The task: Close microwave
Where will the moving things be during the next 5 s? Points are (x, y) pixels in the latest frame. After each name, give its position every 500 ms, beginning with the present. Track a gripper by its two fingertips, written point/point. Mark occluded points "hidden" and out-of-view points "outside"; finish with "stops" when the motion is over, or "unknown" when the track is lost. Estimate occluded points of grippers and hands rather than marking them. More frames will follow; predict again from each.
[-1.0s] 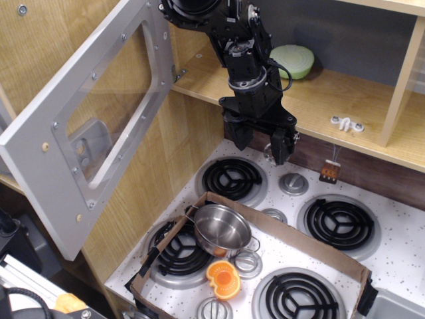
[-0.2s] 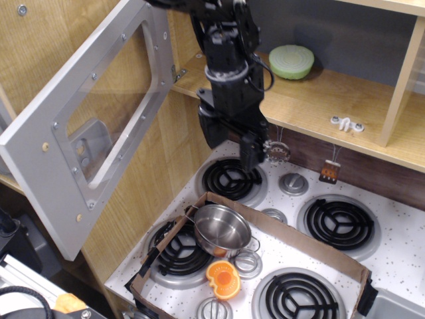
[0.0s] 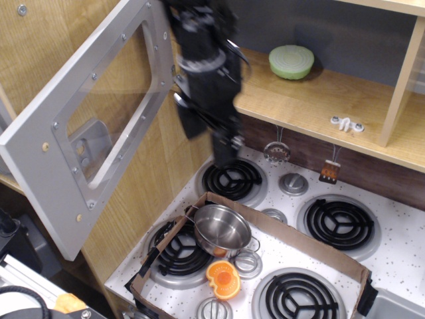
grey microwave door: (98, 118) (98, 118) (98, 118) (98, 118) (98, 118) (107, 121) (163, 124) (214, 110) (267, 86) (280, 66) (282, 63)
black robot gripper: (193, 136)/(224, 164) (135, 107)/(150, 132) (78, 78)/(76, 100) (42, 82)/(39, 104) (7, 86)/(3, 109) (18, 114)/(11, 136) (70, 125)/(70, 148) (149, 99)/(154, 120) (215, 84)/(225, 103) (232, 63)/(243, 79) (240, 50)/(251, 66)

